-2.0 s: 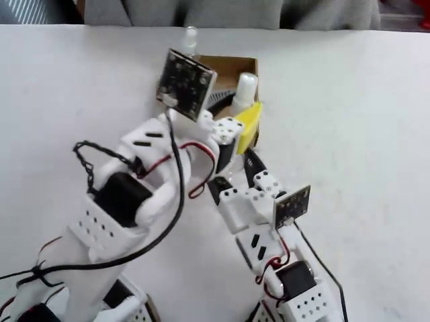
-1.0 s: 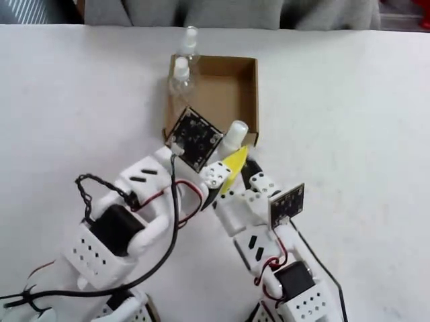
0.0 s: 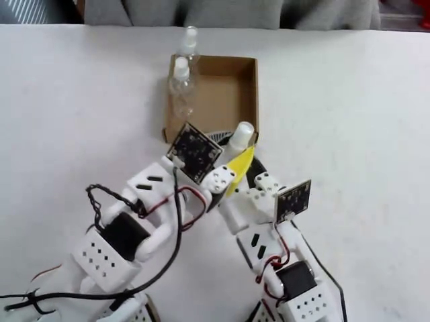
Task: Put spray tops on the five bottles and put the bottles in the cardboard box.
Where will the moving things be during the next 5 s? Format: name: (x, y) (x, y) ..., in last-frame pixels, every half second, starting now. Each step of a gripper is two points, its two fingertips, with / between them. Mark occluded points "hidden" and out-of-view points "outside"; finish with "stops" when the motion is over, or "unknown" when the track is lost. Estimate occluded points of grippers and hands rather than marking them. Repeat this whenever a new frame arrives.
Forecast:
clear bottle with spray top: (230, 164) (236, 161) (236, 161) (245, 155) (253, 149) (263, 138) (258, 105) (248, 66) (239, 50) stops
left gripper: (234, 133)/(254, 146) (230, 135)/(260, 155) (234, 114)/(267, 135) (194, 116)/(213, 127) (153, 118)/(159, 120) (125, 145)/(130, 146) (125, 160)/(130, 162) (132, 173)/(136, 176) stops
right gripper: (210, 159)/(247, 148) (217, 156)/(252, 148) (216, 156)/(252, 148) (225, 146)/(262, 142) (233, 136)/(273, 136) (240, 124)/(276, 115) (236, 92)/(271, 85) (229, 56)/(264, 52) (222, 41)/(253, 37) (229, 40)/(256, 37) (229, 42)/(255, 39)

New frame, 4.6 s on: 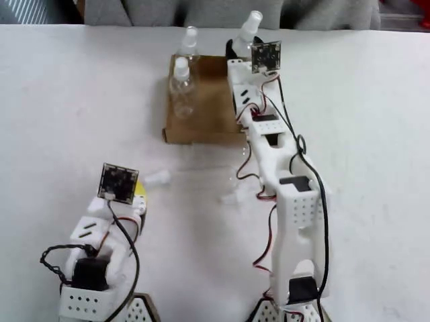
clear bottle with spray top: (242, 49) (241, 51) (241, 53) (242, 55) (245, 56) (246, 57) (245, 55) (244, 54) (244, 53) (248, 56) (249, 60)
right gripper: (230, 40)/(257, 37) (229, 42)/(255, 39) (228, 45)/(253, 41) (228, 46)/(255, 43) (230, 47)/(260, 44) (232, 47)/(263, 44) (231, 47)/(260, 43) (231, 47)/(257, 42) (229, 50)/(257, 39) (232, 49)/(268, 37) (234, 43)/(272, 38)

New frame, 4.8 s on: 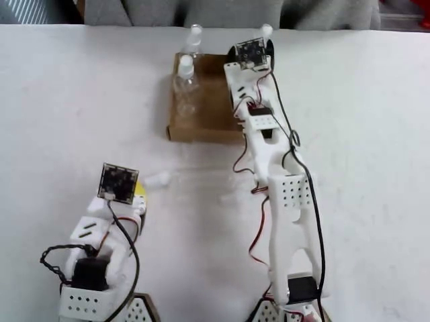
right gripper: (234, 46)/(269, 39) (234, 40)/(275, 36) (235, 34)/(281, 33) (236, 29)/(287, 30) (246, 12)/(301, 15) (274, 9)/(330, 13) (292, 46)/(338, 48) (297, 89)/(338, 89) (297, 146)/(334, 144) (274, 183)/(303, 165) (215, 201)/(227, 169)

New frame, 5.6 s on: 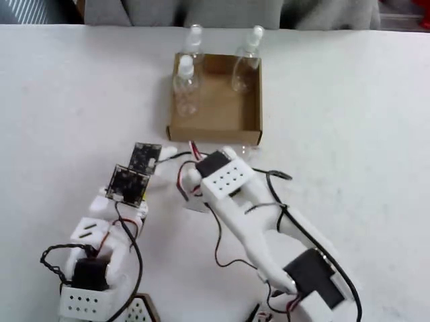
right gripper: (198, 196)/(204, 164) (198, 195)/(203, 165) (200, 194)/(203, 168) (213, 189)/(218, 165) (277, 167)/(293, 149) (355, 179)/(380, 178) (382, 212)/(407, 212) (388, 227)/(413, 226) (388, 239)/(413, 234) (383, 241)/(408, 234) (370, 228)/(395, 222)

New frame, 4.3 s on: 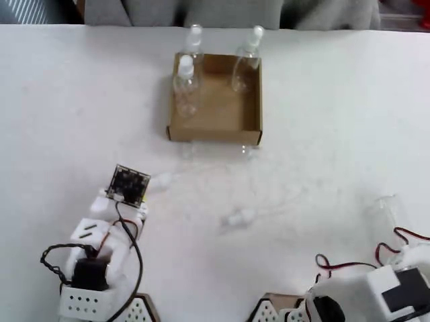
clear bottle without top: (394, 227) hidden hidden hidden hidden hidden (353, 164) (352, 160) (351, 157) (347, 160) (348, 160)
right gripper: (388, 246)/(413, 239) (375, 233)/(400, 227) (363, 220)/(388, 215) (351, 208)/(376, 203) (352, 196)/(371, 184) (354, 185)/(366, 165) (356, 176)/(362, 152) (360, 172)/(360, 147) (363, 167)/(359, 143) (358, 170)/(354, 146) (359, 170)/(356, 146)

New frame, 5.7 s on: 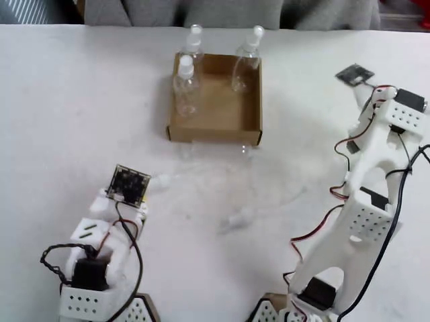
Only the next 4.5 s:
left gripper: (136, 178)/(141, 181) (136, 178)/(141, 181) (142, 182)/(146, 184) (147, 185)/(151, 188) stops
right gripper: (355, 160)/(374, 146) (357, 181)/(382, 187) (357, 192)/(381, 197) (357, 202)/(381, 207) (356, 210)/(380, 212) (355, 216)/(379, 215) (354, 223)/(378, 217) (354, 223)/(377, 217) (354, 222)/(377, 215) (354, 221)/(377, 213)

